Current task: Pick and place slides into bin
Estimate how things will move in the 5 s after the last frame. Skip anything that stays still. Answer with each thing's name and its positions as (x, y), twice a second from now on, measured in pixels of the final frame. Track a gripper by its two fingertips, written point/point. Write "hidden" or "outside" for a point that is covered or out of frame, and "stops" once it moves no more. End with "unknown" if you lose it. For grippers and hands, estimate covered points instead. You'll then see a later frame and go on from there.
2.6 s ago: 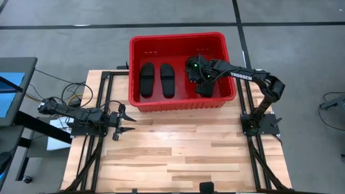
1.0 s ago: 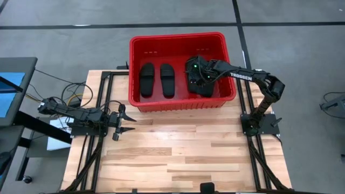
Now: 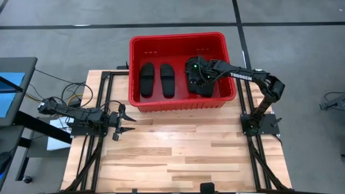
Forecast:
robot's right gripper: (194, 82)/(194, 81) (194, 82)/(194, 81) (194, 83)/(194, 81) (195, 76)/(195, 74) (197, 67)/(198, 65) (207, 72)/(207, 71) (207, 100)/(207, 99) (207, 119)/(207, 119) (207, 134)/(207, 134) (222, 142)/(221, 141) (225, 144)/(225, 144)

